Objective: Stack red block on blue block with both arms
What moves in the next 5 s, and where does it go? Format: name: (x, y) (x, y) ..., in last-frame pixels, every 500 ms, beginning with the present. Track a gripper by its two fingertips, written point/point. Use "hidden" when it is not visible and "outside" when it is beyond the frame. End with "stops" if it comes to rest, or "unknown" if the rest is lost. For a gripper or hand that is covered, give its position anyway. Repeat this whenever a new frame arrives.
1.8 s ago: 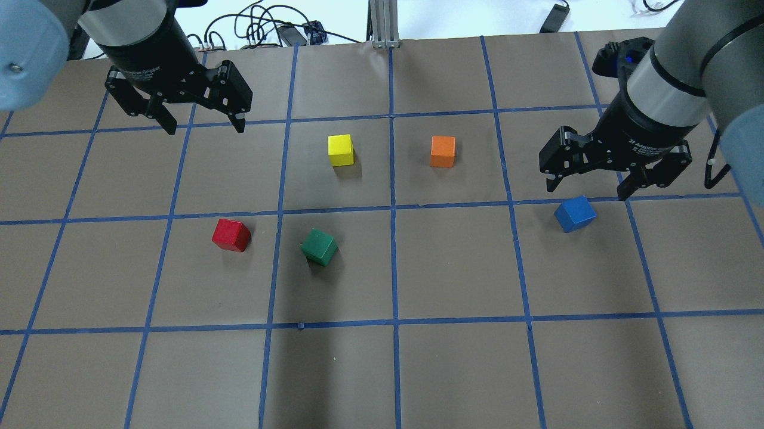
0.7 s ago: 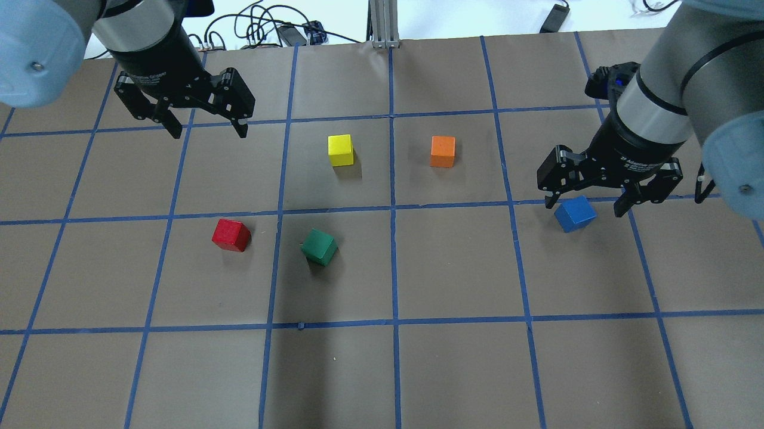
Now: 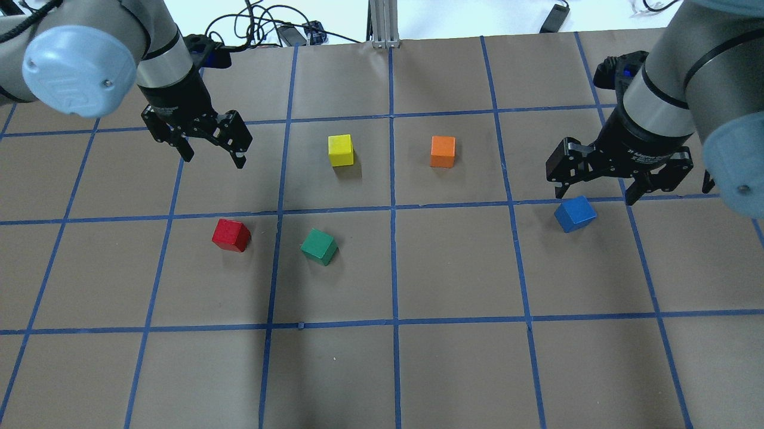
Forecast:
red block: (232, 235) (232, 235) (232, 235) (231, 236) (236, 223) (284, 198) (356, 194) (389, 200) (394, 199) stops
robot's left gripper: (191, 157)/(240, 162) (203, 191)/(245, 198) (210, 223)/(250, 229) (215, 234)/(252, 240) (224, 227)/(247, 231) (269, 192)/(294, 195) (357, 195)/(383, 195) (377, 201)/(401, 200) (378, 195)/(407, 194) (354, 178)/(398, 176) (273, 162)/(320, 168)
robot's right gripper: (560, 194)/(624, 200) (560, 172)/(625, 177) (544, 162)/(607, 163) (545, 163)/(608, 163) (542, 167)/(605, 168) (543, 165)/(606, 165) (545, 165)/(607, 166) (549, 166)/(613, 167) (559, 180)/(623, 177) (569, 192)/(635, 185) (508, 173)/(564, 167)

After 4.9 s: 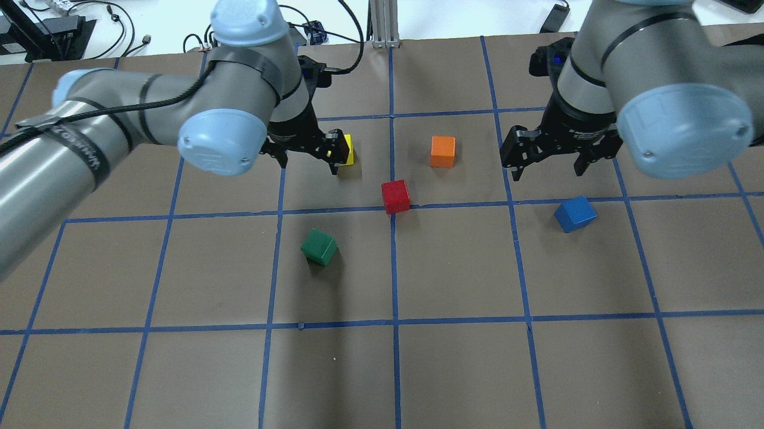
red block: (395, 197) (395, 197) (395, 197) (395, 197) (396, 196) (400, 194) (410, 191) (467, 182) (525, 174) (573, 178) (586, 188)
robot's left gripper: (291, 165)/(337, 170) (224, 158)/(277, 166) (201, 132)/(261, 139) (187, 119)/(249, 126) (183, 129)/(245, 135) (183, 126)/(245, 132) (167, 125)/(228, 128) stops
robot's right gripper: (521, 176)/(579, 172) (460, 163)/(511, 159) (400, 173)/(444, 167) (385, 180)/(426, 174) (378, 189)/(419, 183) (382, 195)/(417, 190) (393, 189)/(418, 186) (454, 165)/(481, 165) (518, 161)/(546, 158) (560, 177)/(586, 170) (576, 187)/(601, 179)

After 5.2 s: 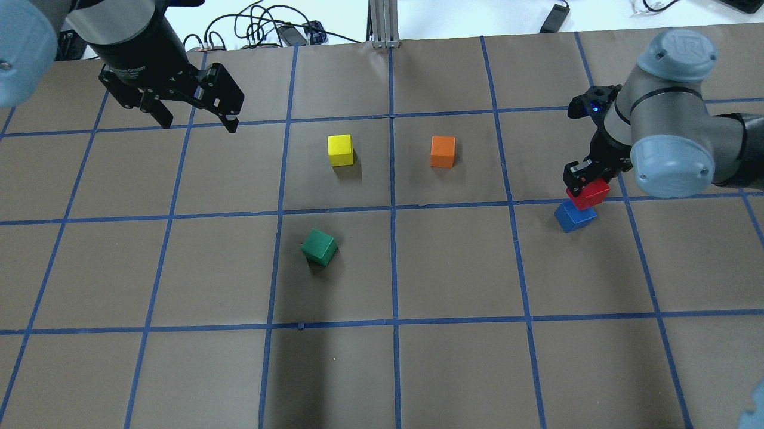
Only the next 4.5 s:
robot's right gripper: (576, 190)/(600, 182) (573, 200)/(597, 191) (576, 201)/(601, 193) (577, 200)/(602, 192) (577, 200)/(603, 192) (573, 199)/(611, 187) (576, 189)/(623, 179) (589, 161)/(646, 154) (551, 151)/(614, 144) (539, 146)/(602, 140)

